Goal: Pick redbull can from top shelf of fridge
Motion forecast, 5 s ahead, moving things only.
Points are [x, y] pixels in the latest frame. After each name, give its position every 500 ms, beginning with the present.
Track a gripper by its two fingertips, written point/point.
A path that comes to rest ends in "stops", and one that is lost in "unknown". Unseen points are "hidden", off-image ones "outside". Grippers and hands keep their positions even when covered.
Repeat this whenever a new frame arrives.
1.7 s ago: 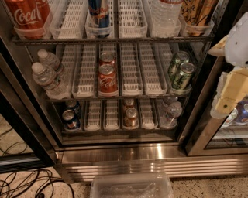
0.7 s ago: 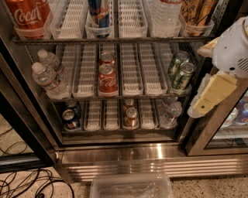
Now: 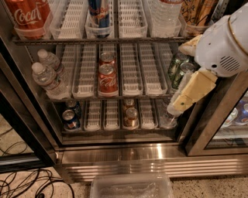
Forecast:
robot gripper with yellow fingers: [171, 111]/[179, 48] [150, 105]/[167, 47] [129, 99]/[154, 46] [109, 91]/[144, 43] [94, 80]/[138, 36] [85, 68]/[133, 28] [76, 56]/[128, 18] [69, 48]/[125, 12] [68, 44]/[124, 9] [67, 39]/[124, 5] [64, 35]/[122, 2]

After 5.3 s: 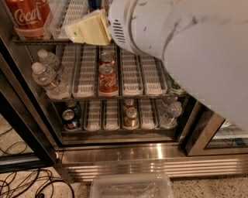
robot gripper with yellow fingers: [66, 29]/[127, 0] [81, 28]/[144, 0] [88, 31]/[156, 0] [95, 32]/[162, 1] [97, 34]/[161, 3] [96, 35]/[156, 5] [96, 37]/[152, 8] [91, 40]/[158, 5] [85, 41]/[157, 3] [80, 39]/[146, 6] [81, 33]/[133, 9]

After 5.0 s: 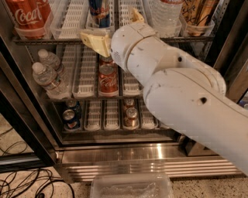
blue and silver Red Bull can: [99, 15] [99, 15] [99, 15] [99, 15] [99, 15] [99, 15] [100, 15] [100, 14] [100, 10] [100, 7] [101, 5]
robot gripper with yellow fingers: [81, 33]/[133, 9] [77, 27]/[128, 3] [71, 20]/[117, 0] [68, 16]/[113, 0] [75, 11]/[112, 0] [83, 6]/[111, 0] [88, 4]/[109, 0] [87, 4]/[108, 0] [86, 1]/[108, 0] [86, 0]/[108, 0] [88, 0]/[110, 0]

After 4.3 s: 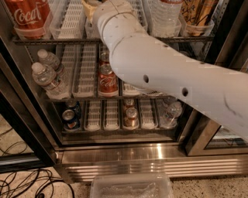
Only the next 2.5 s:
blue and silver Red Bull can: [100, 8] [101, 6] [102, 3] [105, 8] [111, 29] [116, 43]
robot gripper with yellow fingers: [85, 0]/[107, 0] [87, 0]/[109, 0] [90, 0]/[111, 0] [93, 7]/[115, 6] [98, 27]/[120, 23] [102, 40]/[124, 34]

